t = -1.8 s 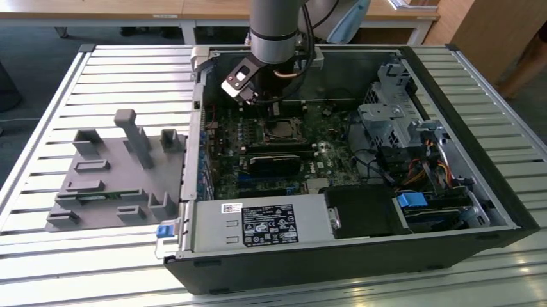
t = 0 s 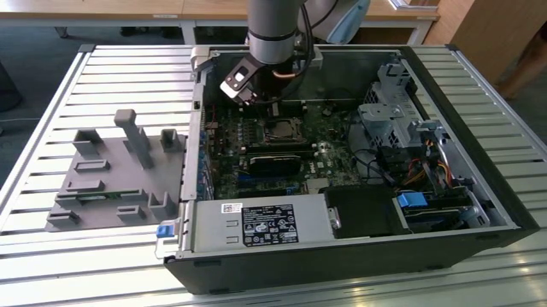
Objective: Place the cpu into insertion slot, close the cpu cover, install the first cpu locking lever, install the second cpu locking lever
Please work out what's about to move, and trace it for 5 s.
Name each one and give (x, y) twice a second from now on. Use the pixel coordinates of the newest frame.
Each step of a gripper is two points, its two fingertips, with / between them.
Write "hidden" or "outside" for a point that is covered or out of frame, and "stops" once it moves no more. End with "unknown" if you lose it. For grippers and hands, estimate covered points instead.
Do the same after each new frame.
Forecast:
gripper: (270, 131)/(270, 131) (270, 132)/(270, 132) (275, 132)/(275, 132) (277, 131)/(277, 131) (277, 129)/(277, 129) (277, 128)/(277, 128) (277, 126)/(277, 126) stops

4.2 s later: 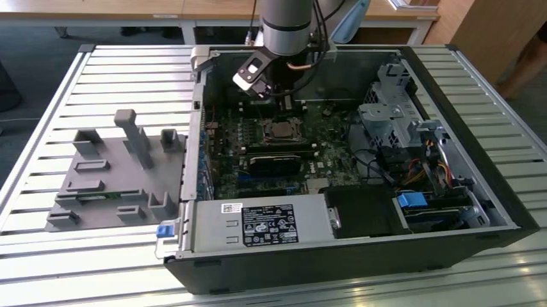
gripper: (281, 126)/(281, 126) (281, 126)/(281, 126) (281, 123)/(281, 123) (282, 118)/(282, 117) (282, 112)/(282, 112) stops

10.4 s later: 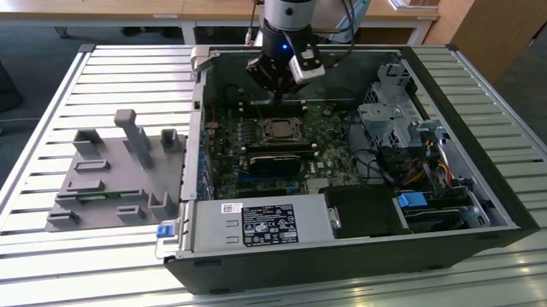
gripper: (277, 110)/(276, 110) (277, 111)/(276, 111) (274, 111)/(274, 111) (269, 111)/(269, 111) (265, 111)/(265, 111) (260, 112)/(260, 112) (256, 112)/(255, 112) (252, 112)/(252, 112) (250, 112)/(250, 112) (248, 110)/(248, 110) (248, 108)/(248, 108)

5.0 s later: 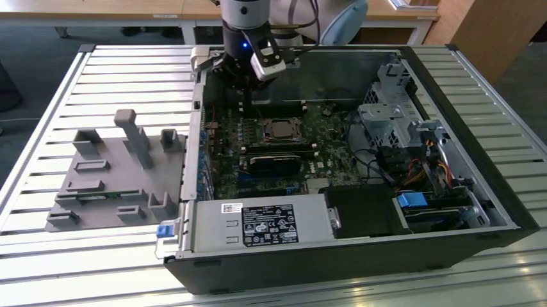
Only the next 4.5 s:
gripper: (248, 108)/(248, 108) (249, 108)/(249, 108) (254, 108)/(254, 108) (260, 108)/(260, 108) (265, 108)/(264, 108) (267, 108)/(266, 108) (268, 108)/(268, 108) (270, 109)/(270, 109) (272, 110)/(272, 110) (274, 110)/(274, 110)

